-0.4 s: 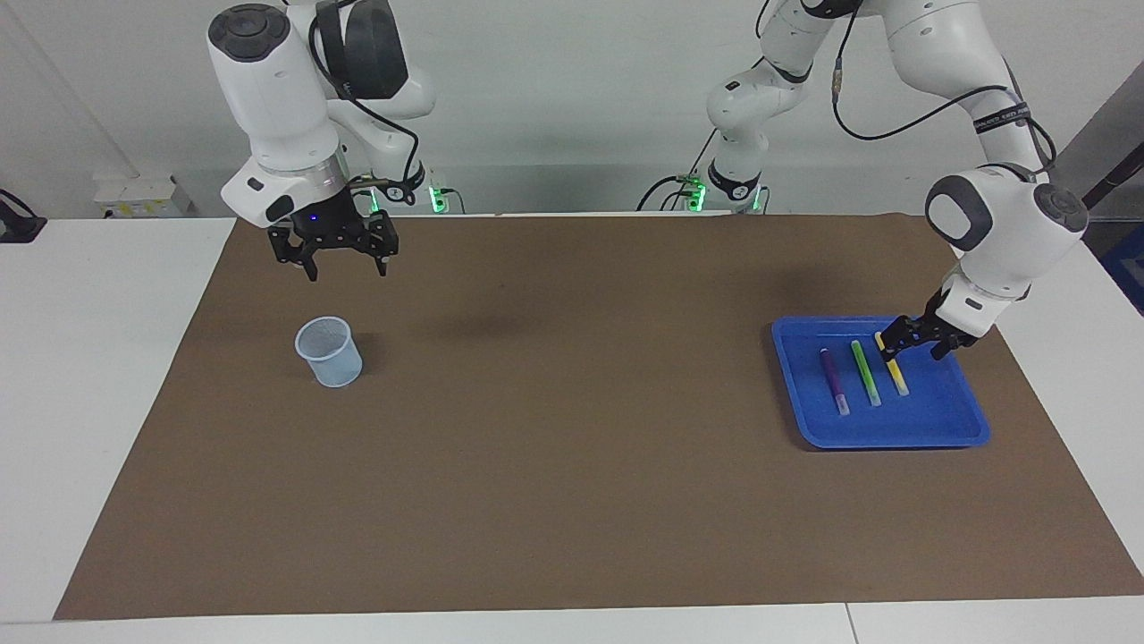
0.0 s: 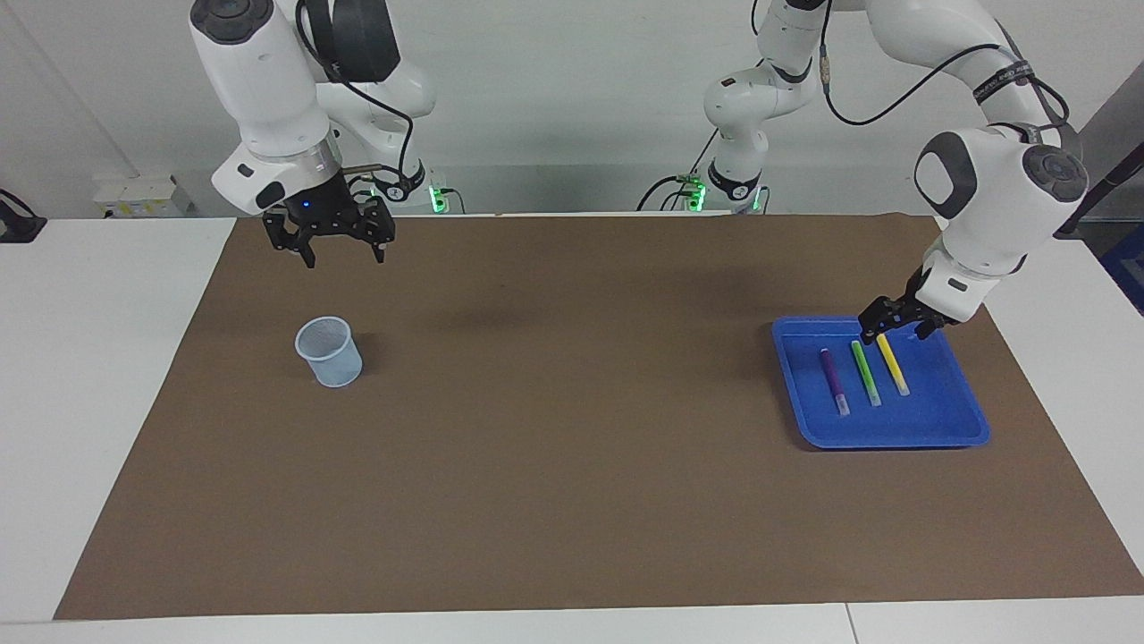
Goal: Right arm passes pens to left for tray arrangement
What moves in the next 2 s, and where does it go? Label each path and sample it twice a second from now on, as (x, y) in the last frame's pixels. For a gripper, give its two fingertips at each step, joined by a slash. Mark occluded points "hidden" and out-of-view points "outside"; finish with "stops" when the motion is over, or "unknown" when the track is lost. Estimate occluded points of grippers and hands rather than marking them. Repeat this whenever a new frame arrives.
robot's left gripper: (868, 340)/(919, 335) (848, 324)/(904, 319) (889, 287)/(950, 284) stops

